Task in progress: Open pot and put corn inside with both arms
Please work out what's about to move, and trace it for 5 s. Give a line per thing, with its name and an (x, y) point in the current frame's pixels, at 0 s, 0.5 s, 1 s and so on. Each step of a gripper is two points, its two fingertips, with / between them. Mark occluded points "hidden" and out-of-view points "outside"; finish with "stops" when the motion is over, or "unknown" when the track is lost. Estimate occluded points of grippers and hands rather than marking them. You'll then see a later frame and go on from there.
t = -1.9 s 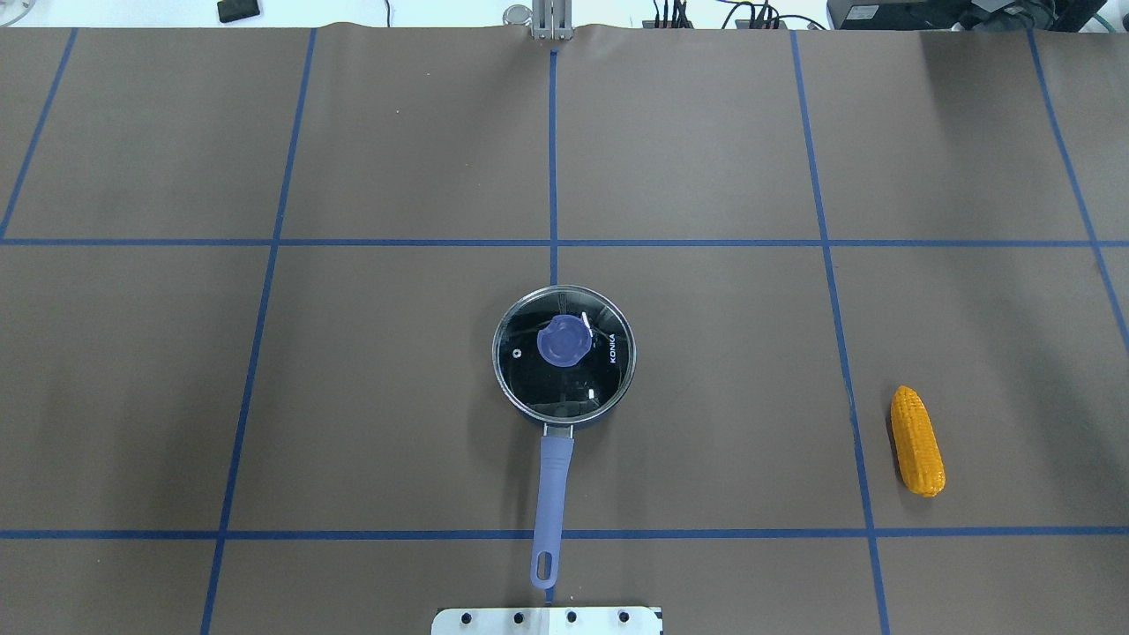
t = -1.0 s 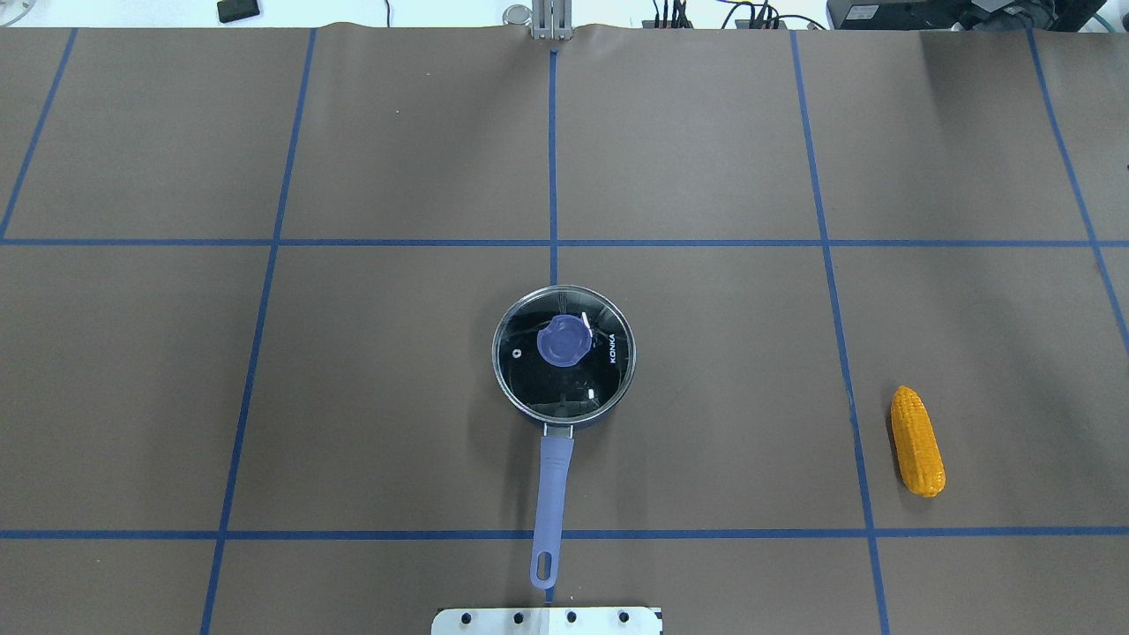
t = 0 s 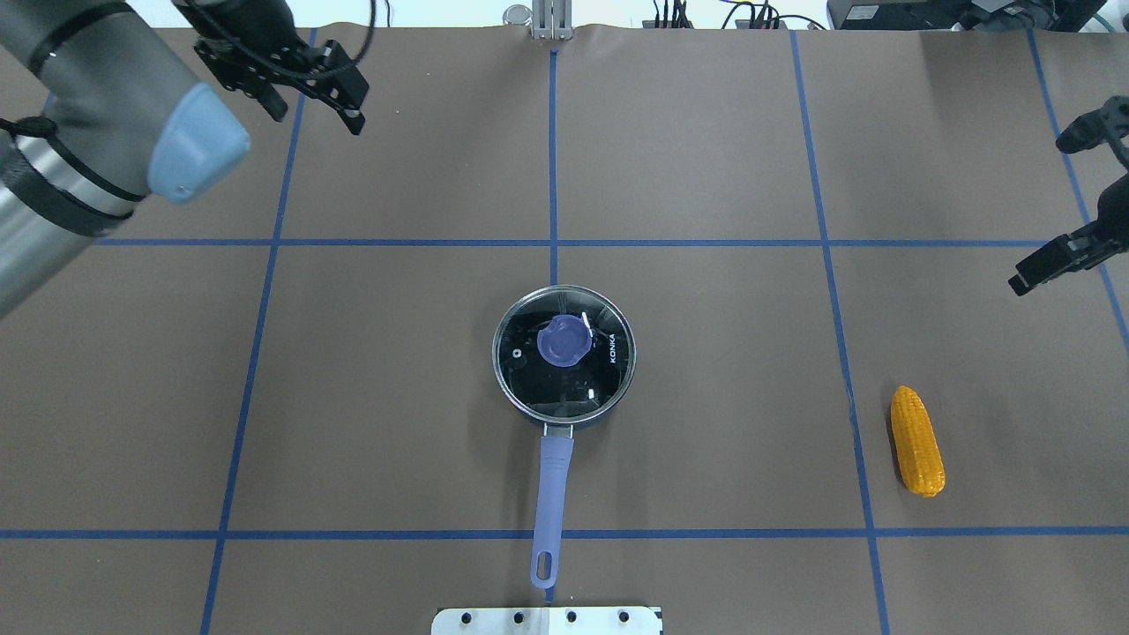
yellow corn cob: (917, 441) (917, 441) (917, 441) (917, 441) (917, 441) (917, 441) (917, 441) (917, 441) (921, 429) (922, 417) (915, 405)
robot's left gripper: (285, 116)/(356, 127) (404, 172)/(475, 193) (463, 227)/(531, 257) (492, 263)/(558, 298) (503, 280)/(567, 318) (505, 289)/(569, 327) (519, 326)/(580, 367) (525, 348)/(585, 390) (534, 347)/(593, 388) (544, 343)/(604, 382) (543, 333)/(602, 371)
robot's right gripper: (1016, 285)/(1078, 261) (952, 370)/(1020, 352) (928, 399)/(997, 384) (912, 420)/(978, 406) (909, 439)/(972, 423) (901, 461)/(963, 444) (902, 470)/(954, 455) (901, 477)/(945, 464) (904, 470)/(932, 462) (905, 449)/(933, 442) (899, 441)/(927, 434)

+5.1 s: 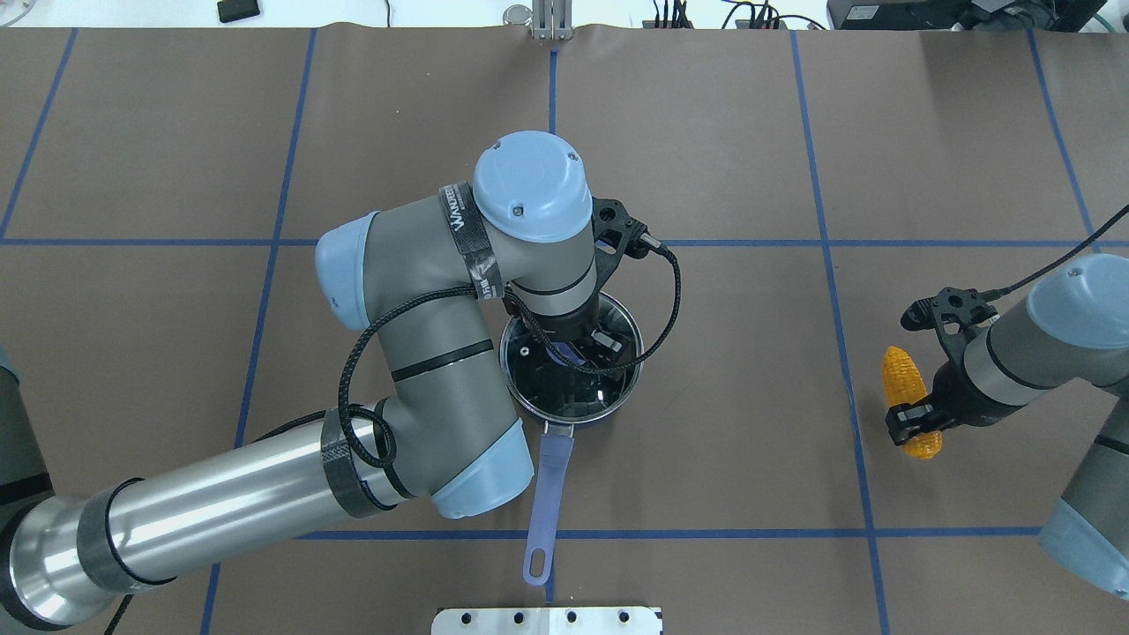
glass lid with blue knob: (571, 355) (571, 353) (572, 353) (571, 348) (548, 323) (438, 253) (319, 212) (215, 222) (181, 264) (175, 282) (180, 290)
yellow corn cob: (912, 402) (899, 387) (878, 370) (812, 327) (772, 314) (658, 306) (578, 346) (563, 376) stops
robot's left gripper: (544, 332)/(601, 369) (542, 330)/(596, 364) (549, 332)/(600, 360) (552, 327)/(595, 349) (514, 274)/(558, 294) (402, 208)/(443, 228) (298, 183)/(334, 206) (185, 199)/(218, 223) (151, 243)/(180, 265) (151, 262)/(177, 283) (157, 269)/(183, 290)
robot's right gripper: (896, 438)/(924, 431) (880, 421)/(908, 414) (834, 384)/(863, 377) (791, 362)/(821, 355) (732, 346)/(761, 338) (632, 339)/(662, 330) (565, 353)/(605, 338) (542, 361)/(610, 334) (556, 314)/(627, 290) (563, 303)/(634, 280) (569, 304)/(639, 281)

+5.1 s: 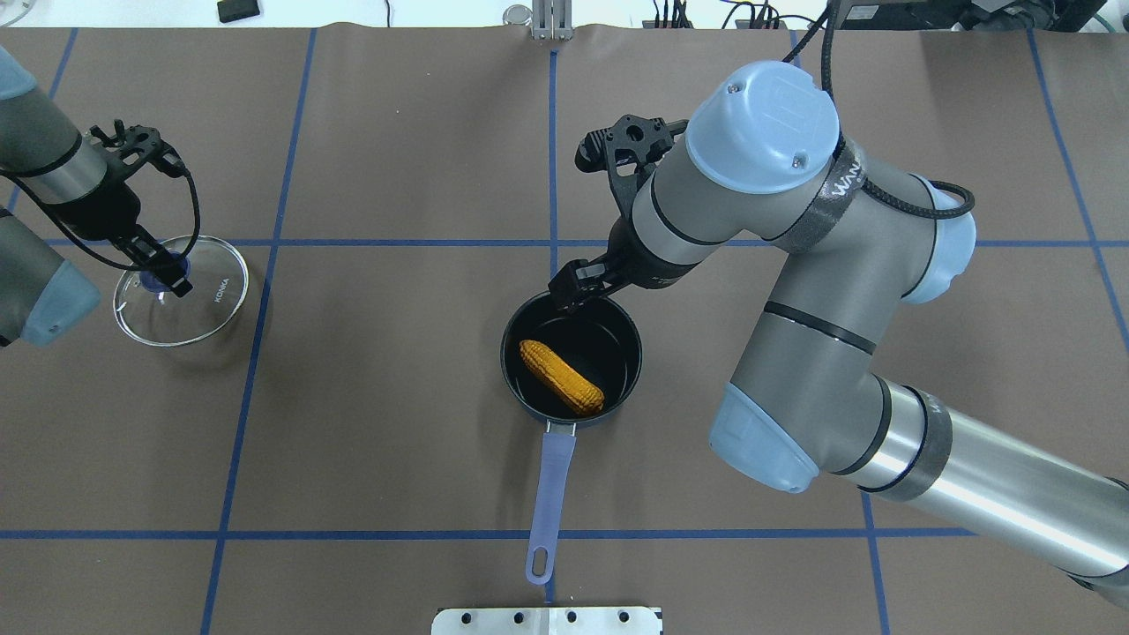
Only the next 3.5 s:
robot's left gripper: (158, 269)/(184, 291) (152, 257)/(188, 288) (14, 150)/(64, 178) outside outside outside outside outside
robot's right gripper: (570, 304)/(640, 281) (574, 294)/(644, 272) (659, 223)/(730, 209) (785, 143)/(859, 139) (973, 105)/(1051, 93) outside outside outside

